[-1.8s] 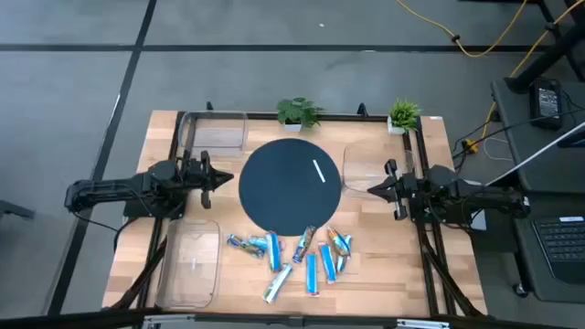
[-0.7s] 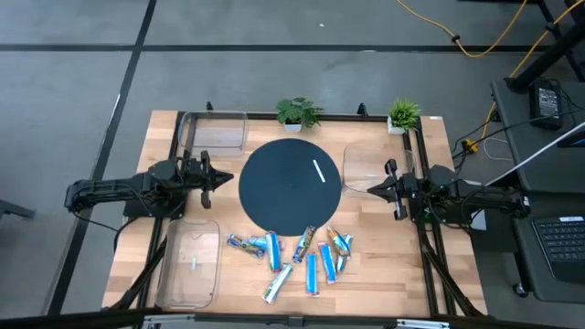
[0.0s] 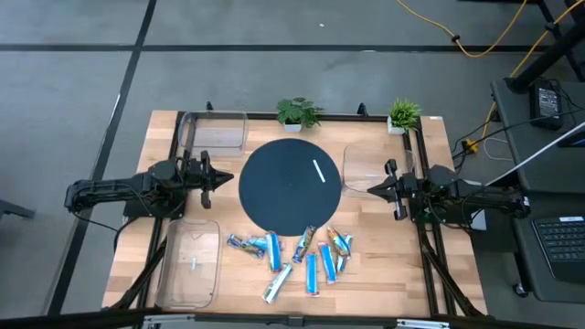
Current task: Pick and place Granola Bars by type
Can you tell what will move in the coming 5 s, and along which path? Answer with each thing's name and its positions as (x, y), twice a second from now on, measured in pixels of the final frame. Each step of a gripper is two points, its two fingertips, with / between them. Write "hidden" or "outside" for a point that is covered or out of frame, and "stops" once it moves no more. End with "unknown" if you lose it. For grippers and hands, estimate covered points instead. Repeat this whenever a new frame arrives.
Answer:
robot's left gripper: (234, 177)/(234, 177) (234, 177)/(234, 177) (234, 177)/(234, 177) (234, 177)/(234, 177) (234, 177)/(234, 177) (234, 177)/(234, 177) (234, 177)/(234, 177) (234, 176)/(234, 177) (233, 173)/(233, 173) (232, 169)/(232, 170) (227, 157)/(227, 157)

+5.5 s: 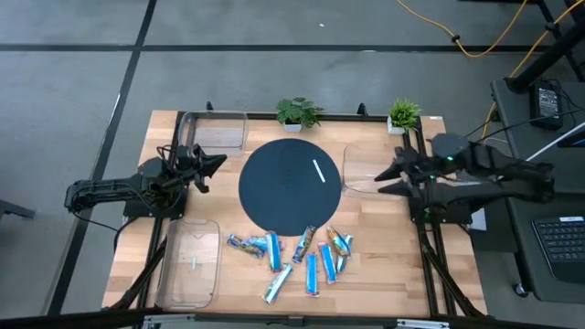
brown granola bar: (339, 241) (339, 241) (339, 241) (339, 241) (339, 241) (339, 241) (340, 240) (343, 230) (355, 208) (376, 185) (385, 169)
robot's left gripper: (227, 157)/(227, 157) (231, 165)/(231, 166) (232, 170)/(232, 171) (233, 176)/(233, 177) stops
robot's right gripper: (376, 191)/(373, 181) (343, 201)/(343, 192) (340, 214)/(342, 204) (335, 219)/(342, 211) (332, 233)/(342, 223) (328, 237)/(340, 225) (330, 236)/(337, 228) (332, 227)/(332, 226) (347, 187)/(348, 186) (369, 165)/(370, 164) (389, 131)/(390, 130)

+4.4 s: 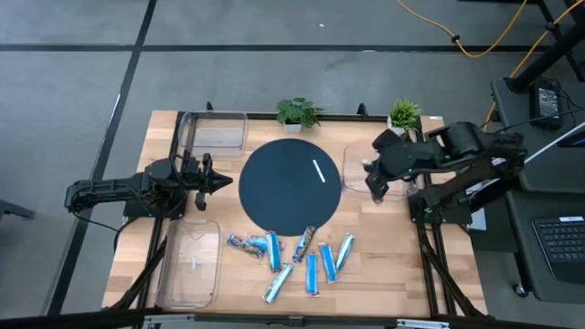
brown granola bar: (374, 188) (383, 172) (393, 156) (398, 146) (387, 159) (383, 170) (379, 172) (376, 173) stops
robot's right gripper: (366, 169)/(367, 168) (386, 138)/(386, 138) (387, 114)/(387, 113) (383, 137)/(384, 136) (374, 151)/(375, 151) (372, 164)/(372, 163) (369, 171)/(370, 170) (366, 171)/(367, 171) (365, 172)/(366, 171) (364, 173)/(367, 168) (363, 167)/(367, 161)

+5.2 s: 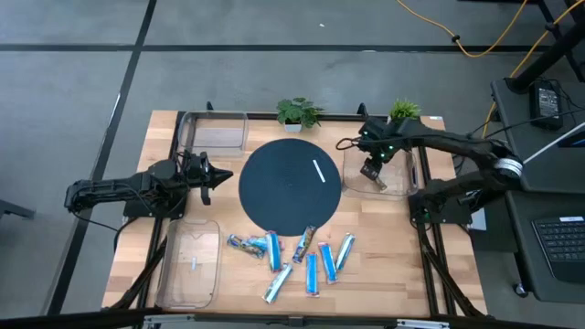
robot's right gripper: (367, 168)/(371, 162) (391, 161)/(394, 152) (384, 173)/(384, 163) (387, 204)/(382, 192) (382, 221)/(374, 210) (356, 228)/(351, 217) (351, 240)/(347, 225) (354, 250)/(350, 230) (349, 252)/(346, 233) (349, 251)/(346, 233) (347, 247)/(345, 238)

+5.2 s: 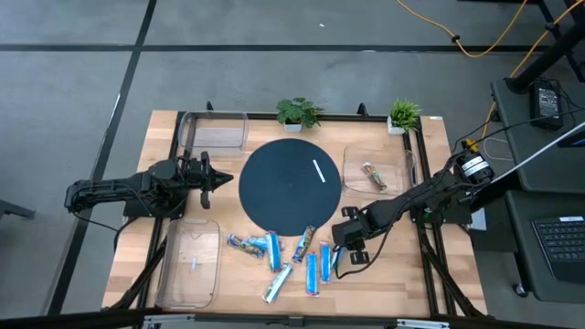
blue and silver granola bar: (340, 252) (335, 251) (333, 246) (330, 220) (342, 165) (379, 128) (383, 152) (378, 161) (374, 170) (370, 178) (369, 183)
robot's right gripper: (346, 246)/(345, 240) (343, 243)/(343, 243) (345, 233)/(345, 233) (345, 211)/(345, 211) (361, 162)/(361, 162) (395, 131)/(395, 130) (398, 150)/(398, 150) (390, 163)/(390, 163) (381, 173)/(381, 173) (381, 179)/(381, 179) (380, 184)/(380, 184)

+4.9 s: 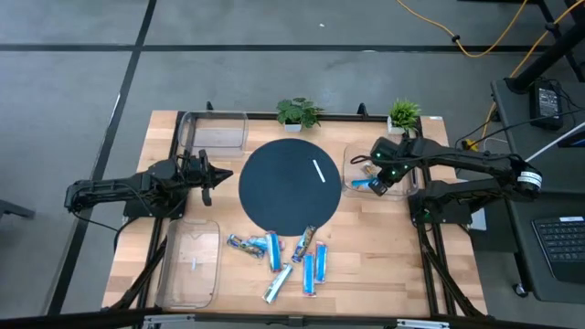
robot's left gripper: (233, 173)/(233, 173) (233, 173)/(233, 173) (233, 173)/(233, 173) (233, 173)/(233, 173) (233, 171)/(233, 172) (232, 169)/(232, 170) (223, 166)/(223, 167) (237, 170)/(237, 171) (251, 197)/(251, 197) (254, 227)/(254, 227) (247, 235)/(245, 243)
robot's right gripper: (380, 183)/(380, 183) (380, 186)/(382, 185) (372, 178)/(377, 173) (361, 161)/(366, 155) (350, 167)/(353, 159) (343, 177)/(344, 168) stops

